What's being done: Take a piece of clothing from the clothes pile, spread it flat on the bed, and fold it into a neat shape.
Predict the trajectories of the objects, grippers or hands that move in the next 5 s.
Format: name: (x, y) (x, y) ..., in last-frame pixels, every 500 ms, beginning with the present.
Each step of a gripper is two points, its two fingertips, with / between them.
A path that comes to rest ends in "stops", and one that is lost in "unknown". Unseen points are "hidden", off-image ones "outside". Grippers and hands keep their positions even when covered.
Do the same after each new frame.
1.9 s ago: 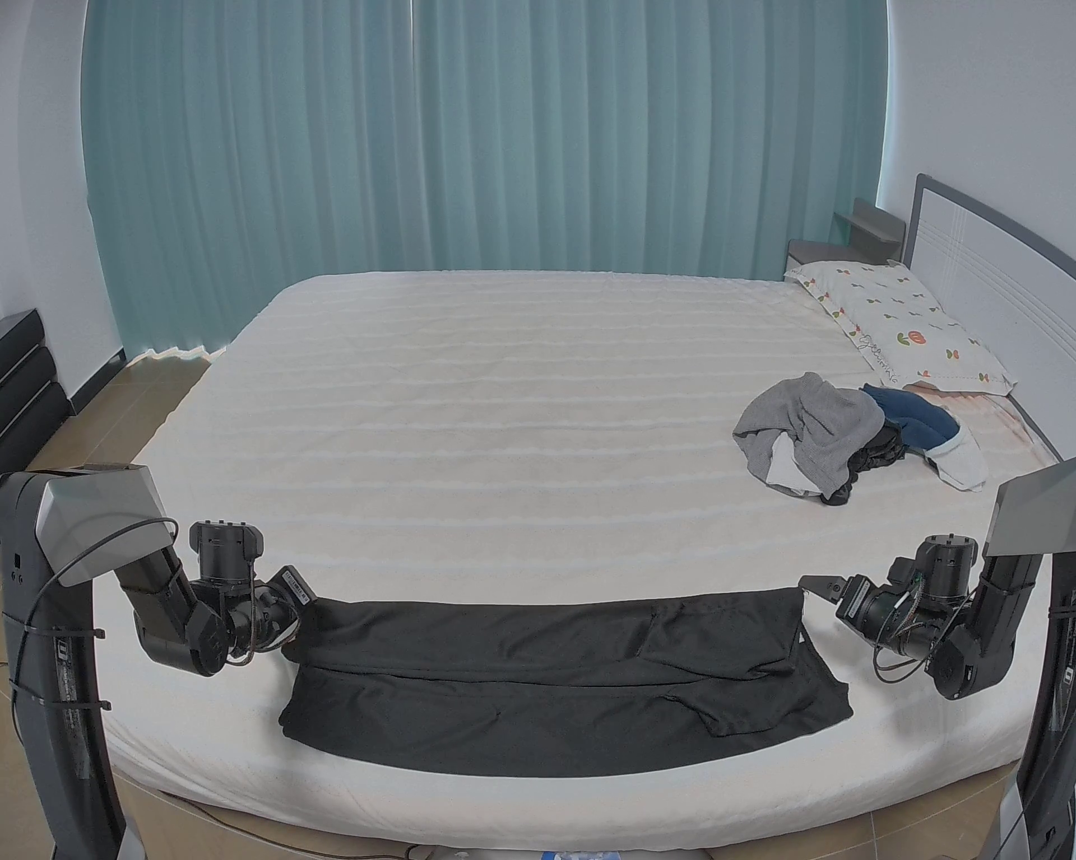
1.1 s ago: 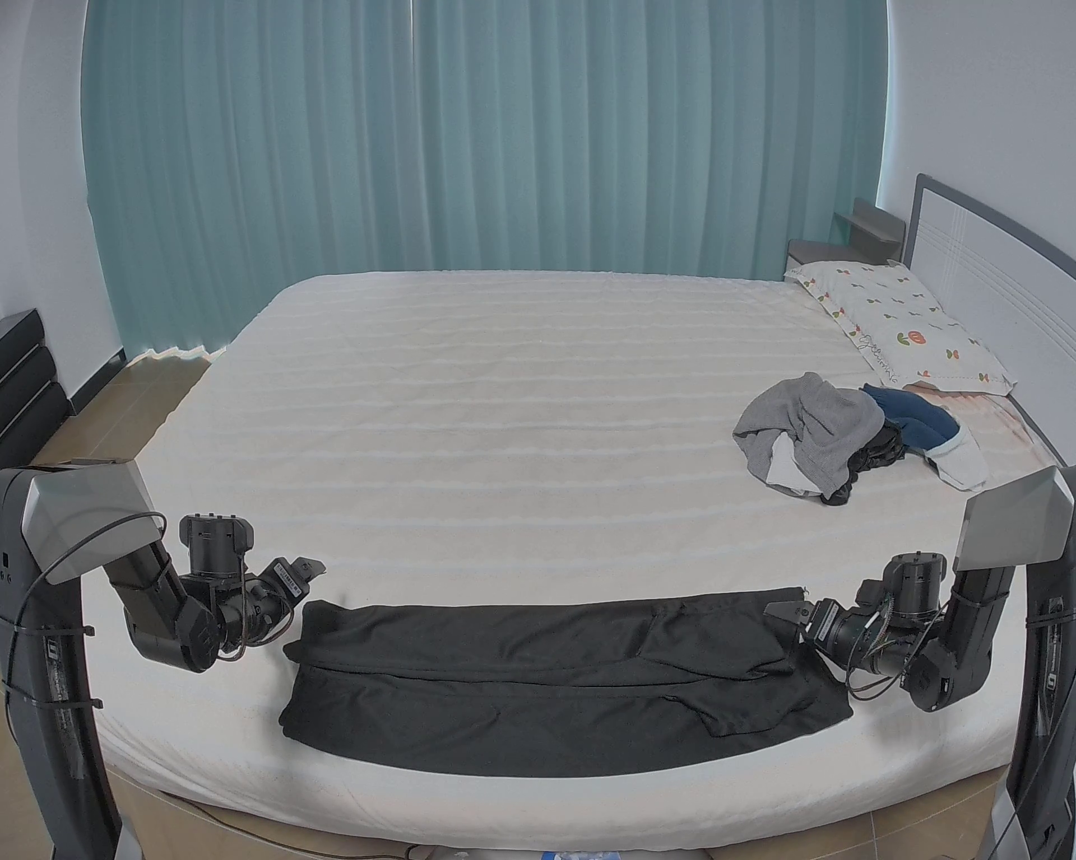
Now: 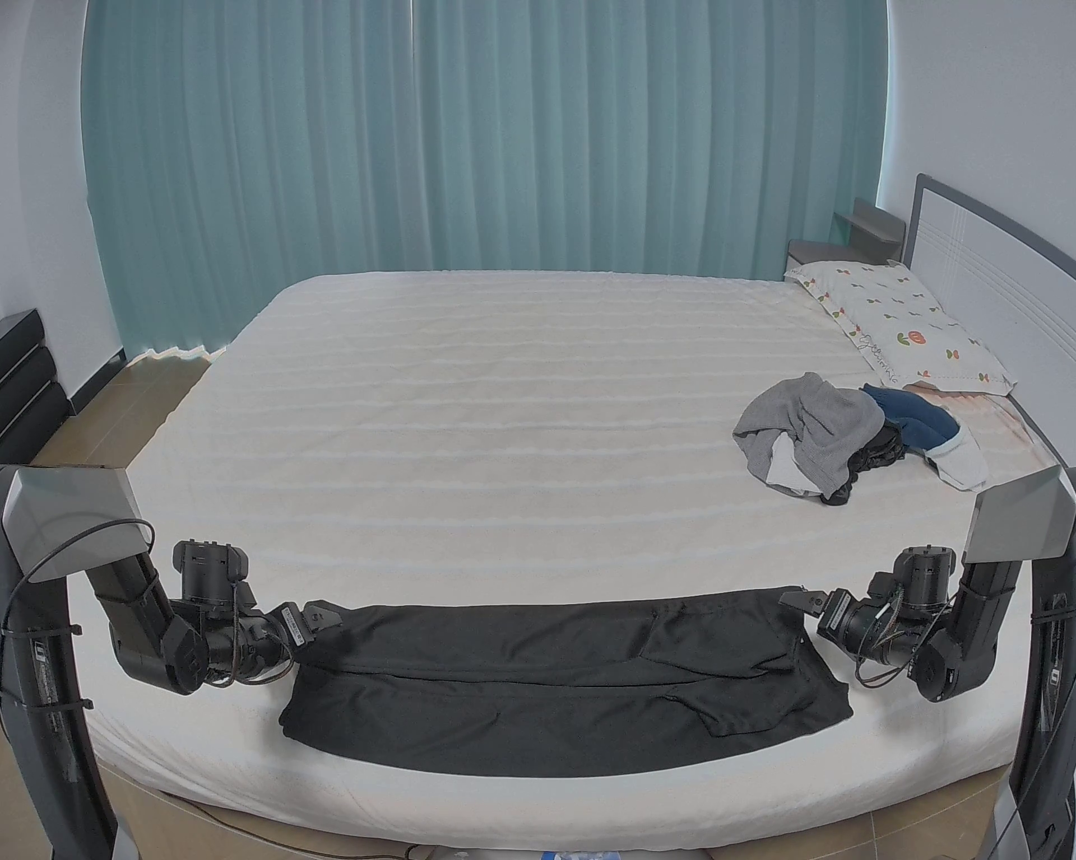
black trousers: (567, 682) (567, 682) (567, 682) (567, 683) (567, 679) (567, 662) (560, 648) (540, 647) (512, 647) (474, 648) (455, 655)
robot's left gripper: (286, 653)/(339, 622) (299, 650)/(356, 630) (302, 661)/(361, 646) (327, 661)/(331, 660) (322, 661)/(327, 659) (324, 641)/(329, 639) (343, 616)/(348, 614) (359, 605)/(365, 603) (431, 589)/(438, 587) (494, 587)/(500, 585) (521, 594)/(538, 587)
robot's right gripper: (790, 589)/(825, 622) (794, 584)/(828, 618) (793, 584)/(827, 618) (794, 583)/(828, 617) (799, 573)/(828, 614) (806, 564)/(832, 607) (804, 562)/(828, 607) (803, 564)/(828, 609) stops

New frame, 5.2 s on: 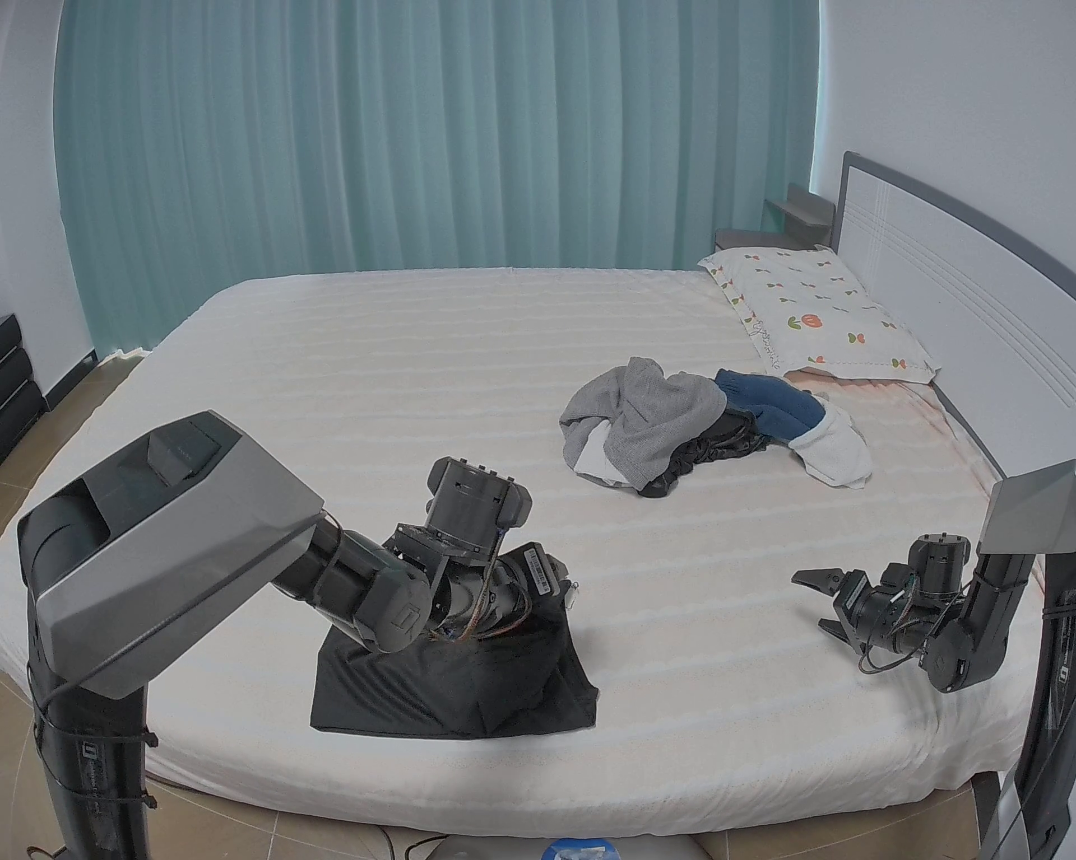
black trousers: (454, 660) (456, 658) (456, 658) (462, 644) (487, 636) (552, 638) (607, 644) (617, 646) stops
robot's left gripper: (497, 602)/(566, 572) (438, 629)/(511, 589) (393, 645)/(446, 591) (374, 655)/(423, 601) (345, 635)/(388, 578) stops
robot's right gripper: (799, 570)/(823, 615) (796, 573)/(821, 618) (792, 576)/(818, 620) (781, 568)/(812, 612) (728, 576)/(775, 612) (652, 592)/(720, 613) (642, 604)/(718, 613) (690, 621)/(703, 622) (745, 648)/(749, 648) (744, 662)/(780, 662) (733, 586)/(798, 598)

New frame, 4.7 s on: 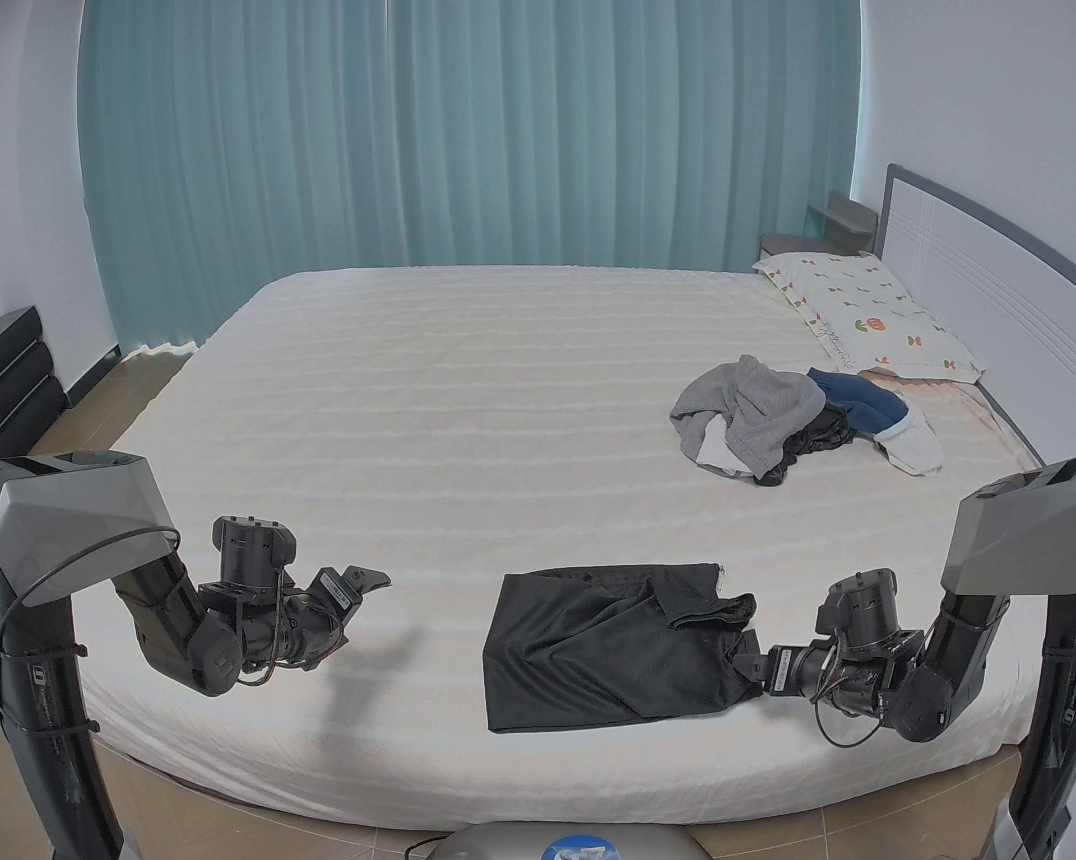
robot's right gripper: (742, 645)/(808, 649) (701, 578)/(764, 599) (648, 592)/(708, 620) (628, 592)/(689, 620) (665, 532)/(717, 570) (688, 533)/(735, 572) (725, 551)/(727, 553) (735, 550)/(741, 556) (728, 571)/(770, 607) (727, 605)/(771, 630) (716, 625)/(762, 646)

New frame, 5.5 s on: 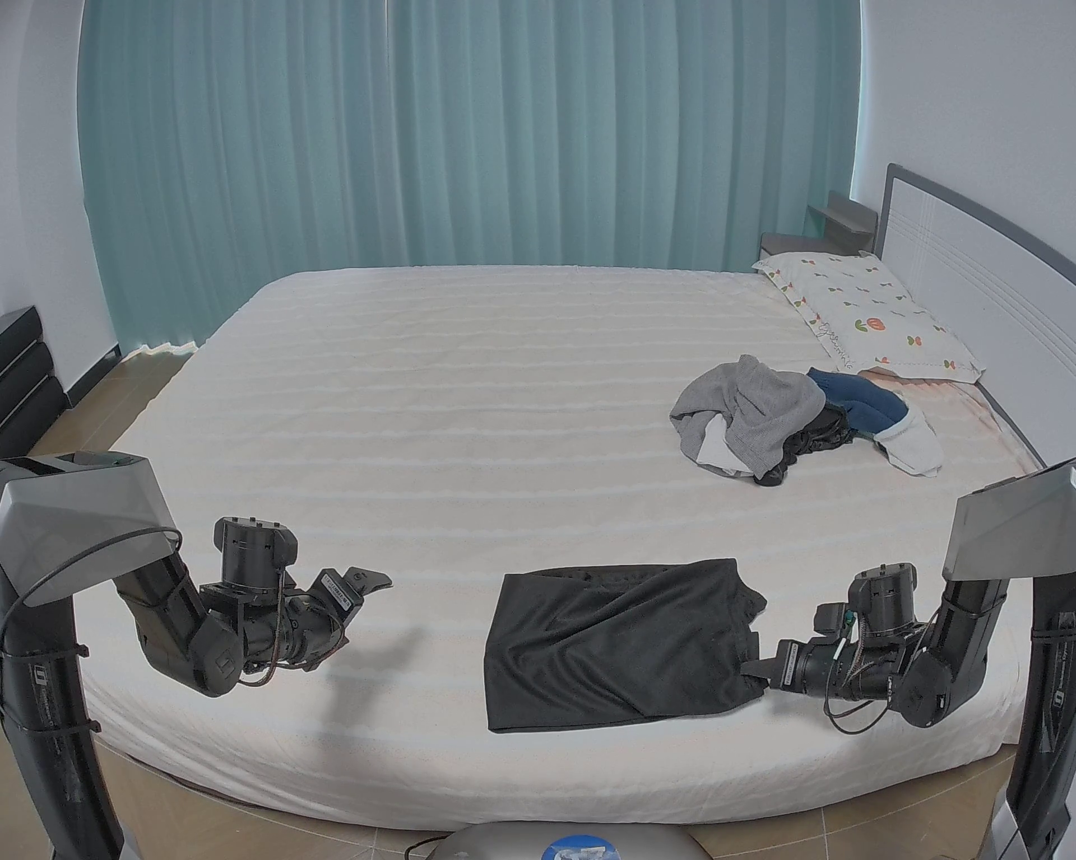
black trousers: (622, 645) (629, 648) (630, 648) (632, 659) (633, 669) stops
robot's right gripper: (749, 661)/(752, 662) (772, 680)/(775, 681) (757, 661)/(799, 667) (734, 571)/(772, 603) (717, 565)/(754, 599) (722, 549)/(759, 583) (733, 577)/(739, 581) (751, 563)/(753, 565) (760, 568)/(762, 570) (766, 570)/(768, 572) (771, 575)/(773, 577)

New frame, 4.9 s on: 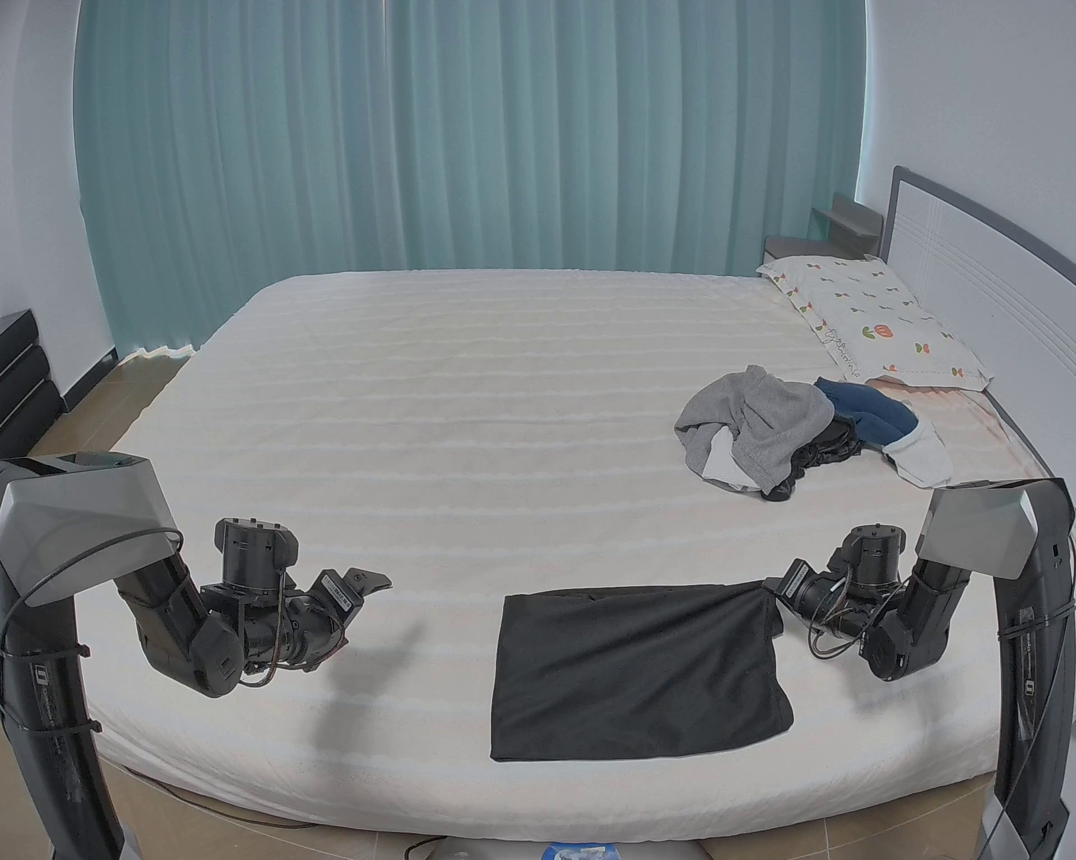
black trousers: (641, 672) (641, 672) (638, 658) (635, 645) (638, 646) (640, 648) (641, 648) (641, 648) (641, 648) (639, 639) (638, 624)
robot's left gripper: (346, 639)/(388, 585) (346, 639)/(388, 584) (346, 639)/(387, 584) (346, 639)/(388, 585) (346, 639)/(387, 584) (346, 639)/(387, 584) (346, 639)/(387, 585) (346, 639)/(388, 584) (347, 638)/(389, 584) (356, 644)/(401, 590) (365, 636)/(411, 582)
robot's right gripper: (771, 575)/(773, 577) (755, 555)/(790, 590) (760, 631)/(795, 651) (749, 667)/(784, 676) (777, 697)/(780, 697) (790, 695)/(793, 695) (783, 705)/(806, 700) (777, 651)/(819, 661) (786, 599)/(814, 632) stops

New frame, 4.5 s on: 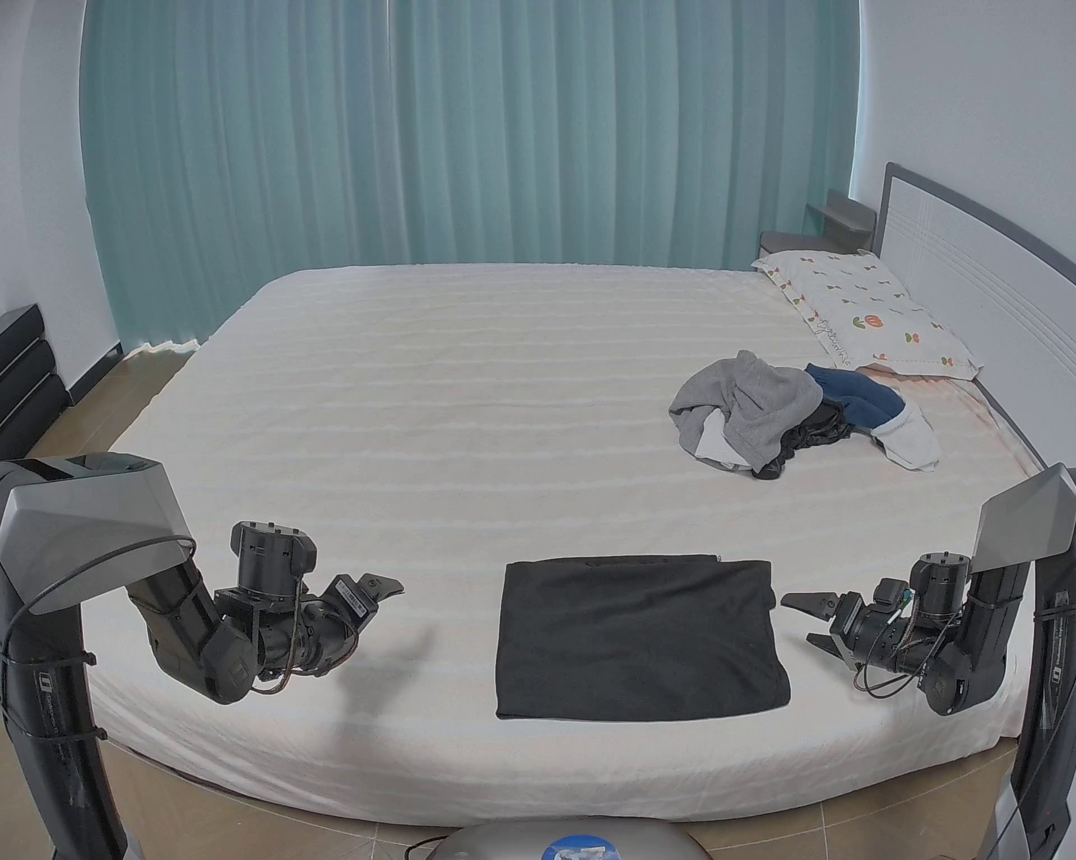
black trousers: (639, 638) (637, 623) (596, 626) (589, 650) (588, 658) (573, 663) stops
robot's left gripper: (357, 644)/(402, 590) (366, 636)/(412, 582) (369, 632)/(412, 576) (375, 636)/(420, 580) (388, 634)/(436, 582) (390, 640)/(452, 607) (410, 640)/(476, 619) (412, 651)/(478, 632) (443, 640)/(447, 638) stops

